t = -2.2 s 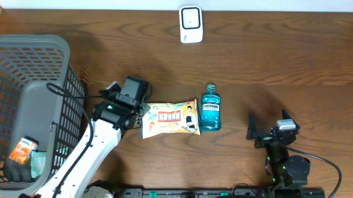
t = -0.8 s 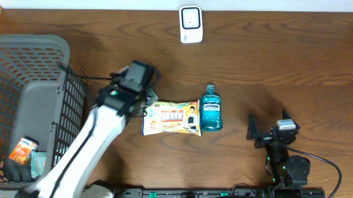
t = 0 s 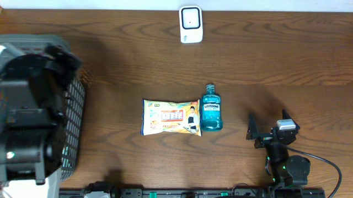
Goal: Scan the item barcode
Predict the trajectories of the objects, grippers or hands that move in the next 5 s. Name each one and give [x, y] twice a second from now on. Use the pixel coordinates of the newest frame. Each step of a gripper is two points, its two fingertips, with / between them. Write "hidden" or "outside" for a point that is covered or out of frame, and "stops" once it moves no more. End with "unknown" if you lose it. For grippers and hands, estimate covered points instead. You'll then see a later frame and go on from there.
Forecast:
small teal packet: hidden hidden [41, 163] [41, 163] hidden hidden [40, 163] [39, 157] [39, 151] [36, 137] [23, 91]
robot's left gripper: [36, 75]/[57, 45] outside outside [18, 120]/[20, 87] [30, 131]/[33, 103] [38, 149]/[38, 123] [50, 158]/[50, 135] [48, 166]/[45, 148] [49, 163]/[49, 161] [37, 133]/[37, 132] [5, 90]/[5, 88]

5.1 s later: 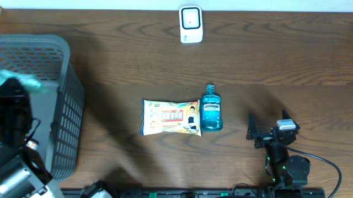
small teal packet: [20, 81] [112, 79] [191, 80] [213, 92] [234, 105] [240, 109] stops
robot's left gripper: [17, 79]/[17, 77] [127, 71]/[128, 70] [198, 81]/[199, 82] [222, 104]/[222, 105] [220, 97]/[227, 110] [215, 82]/[229, 105] [159, 53]/[186, 74] [72, 49]/[116, 56] [68, 38]/[107, 40] [11, 41]/[46, 24] outside

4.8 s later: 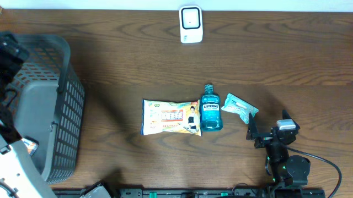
small orange tissue pack: [24, 151] [24, 151] [24, 151] hidden hidden hidden hidden hidden [47, 124] [52, 123] [52, 123]
robot's left gripper: outside/[8, 36] outside [5, 124]/[15, 95] [20, 147]/[37, 125] [13, 150]/[30, 130] [19, 154]/[33, 138] [23, 151]/[27, 145] [27, 149]/[28, 148] [46, 115]/[46, 114] [6, 108]/[13, 88] [19, 126]/[27, 104]

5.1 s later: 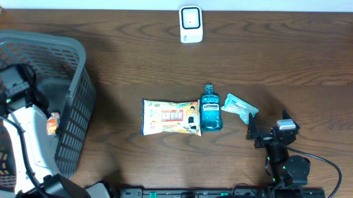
small orange tissue pack: [52, 123] [52, 123] hidden hidden hidden hidden hidden [15, 74] [96, 77] [170, 87] [201, 96]
robot's left gripper: [21, 128]/[28, 106] [29, 129]/[46, 106] [35, 122]/[59, 104] [42, 133]/[65, 116] [45, 127]/[63, 113] [53, 120]/[54, 119] [40, 112]/[42, 110] [24, 94]/[26, 92] [107, 81]/[109, 81] [168, 100]/[170, 101] [196, 105]/[198, 105]

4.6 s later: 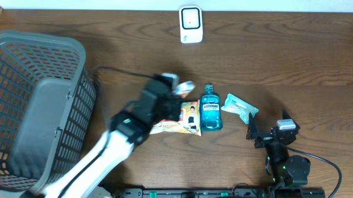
small orange tissue pack: [184, 90] [206, 97] [217, 112] stops
robot's left gripper: [178, 99]/[180, 99] [199, 106]/[201, 107] [187, 99]/[211, 108] [130, 32]/[174, 43] [75, 28]/[120, 36] outside/[61, 78] outside/[68, 145] outside/[64, 194] outside/[67, 188] outside/[57, 197] outside
robot's right gripper: [251, 113]/[281, 110] [251, 113]/[281, 110] [251, 113]/[281, 110] [251, 113]/[281, 110] [251, 113]/[281, 110] [251, 113]/[281, 110] [251, 113]/[281, 110] [251, 113]/[281, 110] [251, 113]/[281, 110] [250, 113]/[277, 111] [249, 113]/[270, 112]

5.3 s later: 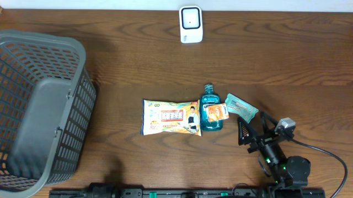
robot's left gripper: outside outside [1, 146]/[44, 157] [58, 107]/[84, 108] [80, 105]/[99, 102] [85, 108]/[104, 102] [89, 102]/[119, 107] [99, 105]/[131, 112] [106, 104]/[135, 110] [103, 96]/[133, 103] [105, 100]/[134, 106]
robot's right gripper: [239, 118]/[259, 113] [236, 124]/[250, 112] [232, 125]/[247, 118] [232, 113]/[251, 113] [214, 113]/[233, 110] [213, 108]/[231, 112] [208, 108]/[228, 113] [210, 108]/[231, 112] [207, 108]/[230, 111] [209, 110]/[224, 112] [211, 110]/[222, 112]

